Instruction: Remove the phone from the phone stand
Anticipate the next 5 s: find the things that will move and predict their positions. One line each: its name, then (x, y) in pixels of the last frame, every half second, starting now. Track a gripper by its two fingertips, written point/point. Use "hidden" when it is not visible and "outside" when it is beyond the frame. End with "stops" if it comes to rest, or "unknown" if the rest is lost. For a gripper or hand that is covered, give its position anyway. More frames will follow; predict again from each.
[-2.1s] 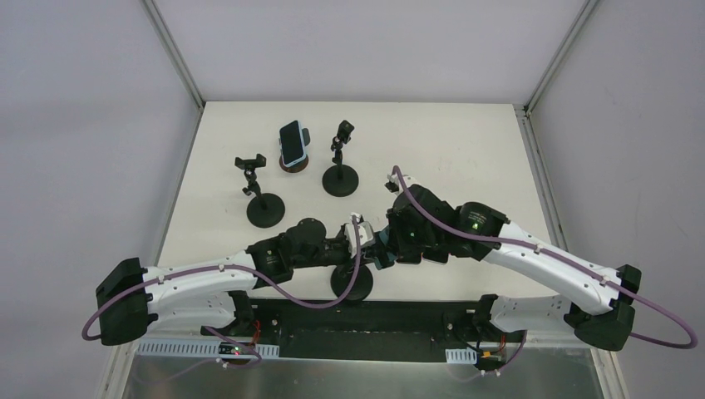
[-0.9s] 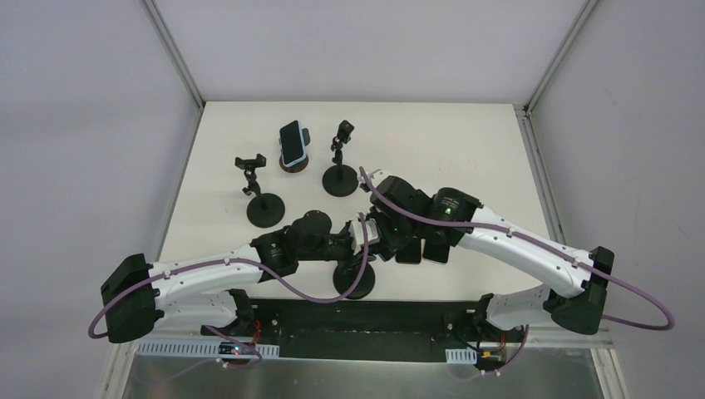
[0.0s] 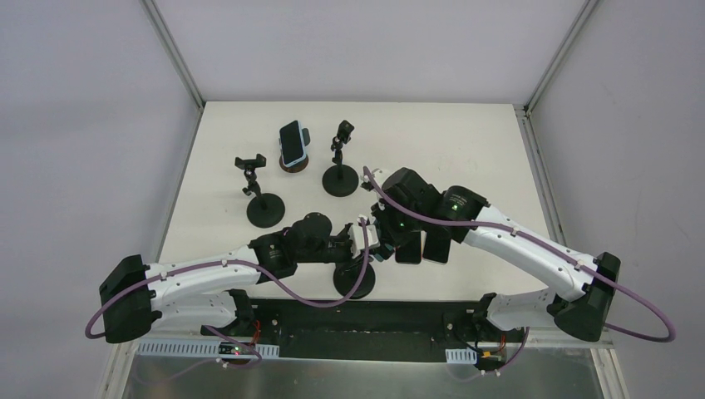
teal phone: (382, 240) (382, 239) (381, 238) hidden hidden hidden hidden hidden hidden hidden (403, 234)
black round-base phone stand: (358, 269) (357, 269) (356, 269) (355, 267) (353, 264) (353, 253) (359, 244) (370, 233) (371, 238) (370, 244) (376, 255)
robot's left gripper: (376, 259)/(376, 263) (375, 262)/(376, 266) (373, 265)/(374, 269) (372, 267)/(372, 271) (367, 263)/(369, 267) (363, 245)/(366, 249) (356, 235)/(372, 267) (334, 234)/(354, 264) (331, 236)/(351, 265) (335, 230)/(357, 258) (354, 223)/(377, 250)
robot's right gripper: (381, 237)/(383, 236) (380, 239)/(381, 238) (376, 240)/(377, 238) (374, 238)/(375, 237) (374, 238)/(375, 236) (375, 225)/(377, 223) (372, 217)/(374, 216) (379, 208)/(382, 207) (382, 212)/(391, 210) (393, 221)/(395, 221) (408, 237)/(410, 237)

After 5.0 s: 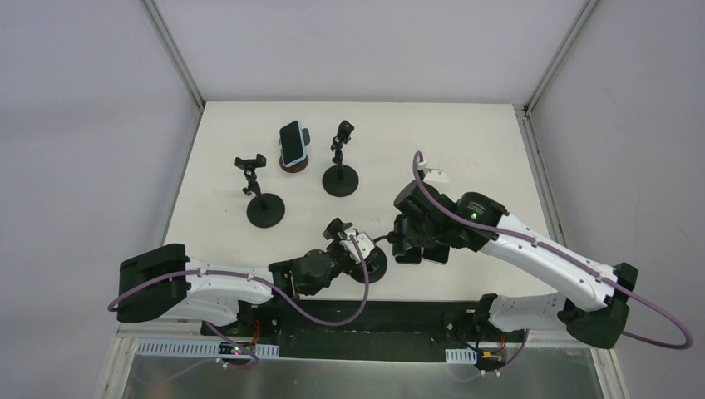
teal phone: (402, 234) (416, 239) (423, 242) (420, 242) (417, 242) (410, 251) (399, 245) (388, 233) (384, 244) stops
black round-base phone stand: (376, 255) (381, 256) (383, 256) (380, 254) (378, 254) (370, 255) (355, 255) (342, 259) (345, 268) (348, 269) (352, 271)
robot's left gripper: (353, 223)/(376, 250) (376, 233)/(391, 256) (383, 240)/(386, 245) (377, 242)/(379, 246) (374, 242)/(375, 247) (365, 247)/(366, 252) (356, 251)/(358, 256) (353, 248)/(355, 253) (361, 262)/(362, 268) (369, 260)/(369, 266) (371, 262)/(371, 268)
robot's right gripper: (407, 236)/(409, 236) (416, 242)/(418, 242) (424, 246)/(426, 247) (430, 238)/(432, 238) (427, 234)/(429, 234) (417, 224)/(448, 219) (426, 210)/(463, 209) (421, 233)/(441, 214) (394, 246)/(404, 215) (376, 250)/(381, 218) (371, 249)/(375, 223)

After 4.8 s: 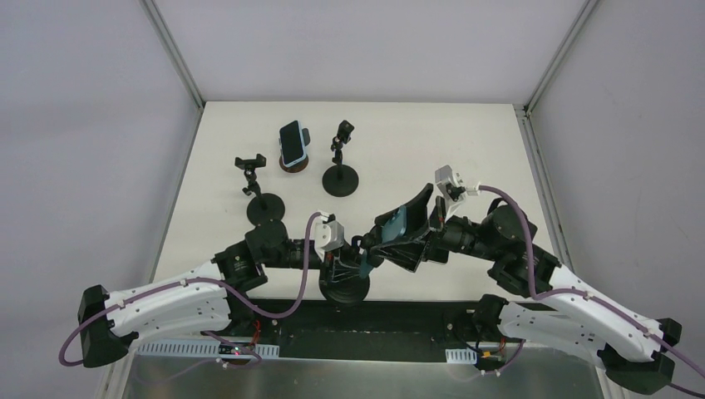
teal phone: (383, 240) (389, 241) (393, 239) (395, 235) (388, 235) (386, 230) (385, 232) (383, 234) (379, 235) (372, 233) (372, 230)
black round-base phone stand: (350, 270) (357, 272) (364, 272) (381, 274) (371, 266) (369, 253) (373, 260) (375, 266) (376, 267) (376, 266) (368, 260)
robot's left gripper: (370, 262)/(370, 268) (377, 266)/(377, 272) (379, 265)/(379, 271) (374, 250)/(373, 289) (380, 244)/(380, 282) (382, 227)/(387, 263) (384, 227)/(390, 257) (383, 230)/(388, 254) (379, 233)/(385, 253) (370, 234)/(377, 254) (368, 232)/(373, 253)
robot's right gripper: (371, 247)/(374, 221) (377, 251)/(386, 227) (376, 247)/(392, 227) (376, 250)/(392, 231) (367, 251)/(383, 230) (364, 240)/(383, 220) (363, 239)/(383, 222) (361, 238)/(384, 222) (358, 238)/(381, 224) (349, 236)/(371, 221) (349, 232)/(371, 217)

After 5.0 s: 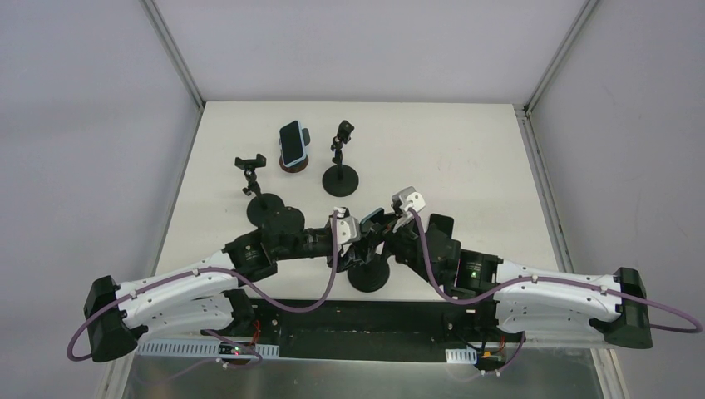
teal phone: (372, 230) (373, 230) (373, 230) (373, 230) (373, 232) (374, 235) (375, 241) (377, 255) (374, 258) (370, 247) (367, 242)
black round-base phone stand: (368, 260) (359, 259) (357, 257) (357, 256) (357, 256) (357, 257) (355, 262) (355, 271) (352, 275) (347, 268) (346, 266)
robot's left gripper: (367, 232)/(372, 254) (366, 235)/(370, 257) (370, 235)/(374, 257) (372, 237)/(376, 259) (372, 239)/(375, 261) (370, 240)/(374, 262) (366, 244)/(370, 267) (368, 258)/(369, 281) (363, 252)/(367, 275) (358, 240)/(365, 260) (352, 236)/(361, 255)
robot's right gripper: (348, 232)/(370, 218) (348, 233)/(369, 219) (356, 232)/(370, 216) (352, 233)/(364, 213) (352, 235)/(359, 213) (353, 237)/(360, 213) (358, 235)/(369, 214) (359, 212)/(378, 201) (392, 201)/(410, 196) (363, 230)/(382, 218) (361, 225)/(380, 217)

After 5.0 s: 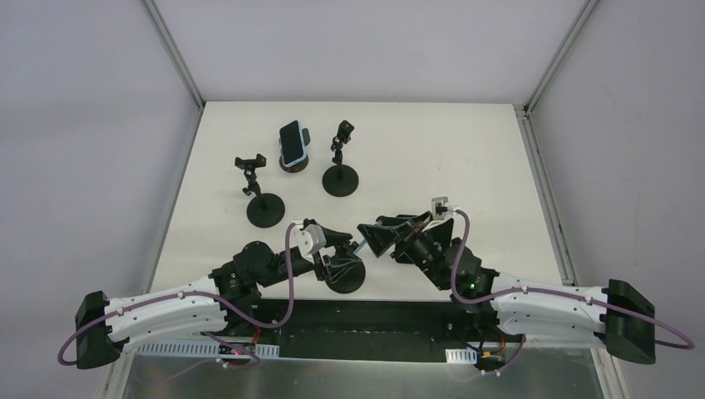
teal phone: (367, 241) (365, 240) (366, 239) (367, 239) (370, 237) (372, 237) (374, 245) (384, 250) (388, 242) (382, 227) (380, 233)
black round-base phone stand: (346, 266) (346, 266) (346, 265) (346, 264) (348, 262) (349, 260) (350, 263) (348, 259) (333, 252) (312, 249) (304, 252)
robot's left gripper: (352, 236)/(360, 255) (350, 236)/(358, 255) (349, 236)/(358, 254) (357, 237)/(364, 256) (364, 234)/(371, 254) (364, 238)/(370, 258) (364, 239)/(370, 259) (363, 236)/(370, 255) (331, 215)/(345, 230) (313, 218)/(328, 232) (304, 220)/(319, 233)
robot's right gripper: (359, 225)/(376, 218) (345, 230)/(356, 226) (344, 231)/(355, 227) (343, 232)/(359, 221) (349, 224)/(362, 211) (354, 234)/(362, 217) (357, 240)/(364, 224) (370, 257)/(370, 238) (385, 207)/(405, 207) (368, 213)/(392, 214) (369, 219)/(391, 222)

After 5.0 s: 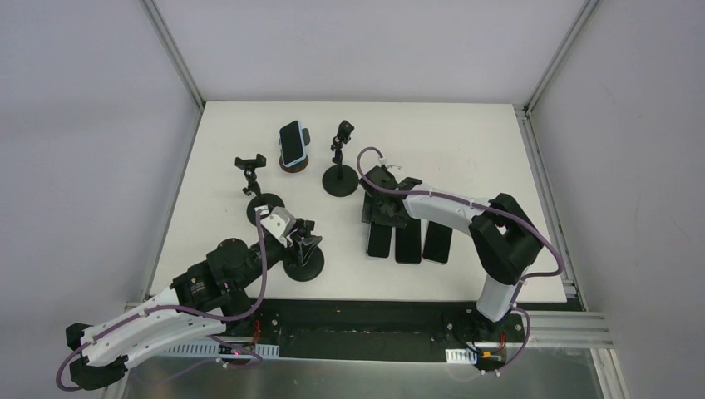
black round-base phone stand: (303, 252) (303, 252) (303, 252) (330, 226) (376, 181) (395, 163) stops
robot's left gripper: (304, 220)/(319, 233) (304, 220)/(319, 233) (305, 220)/(320, 233) (325, 210)/(339, 226) (388, 141)/(402, 155) (409, 134)/(422, 145) (402, 122)/(425, 140) (365, 111)/(395, 130) (269, 180)/(304, 193) (246, 198)/(283, 198) (239, 179)/(268, 178)
robot's right gripper: (369, 220)/(391, 223) (369, 225)/(392, 228) (366, 227)/(393, 230) (391, 194)/(420, 203) (416, 231)/(442, 244) (414, 244)/(439, 259) (416, 247)/(442, 261) (421, 242)/(450, 256) (413, 238)/(444, 249) (404, 236)/(435, 246) (409, 240)/(438, 250)

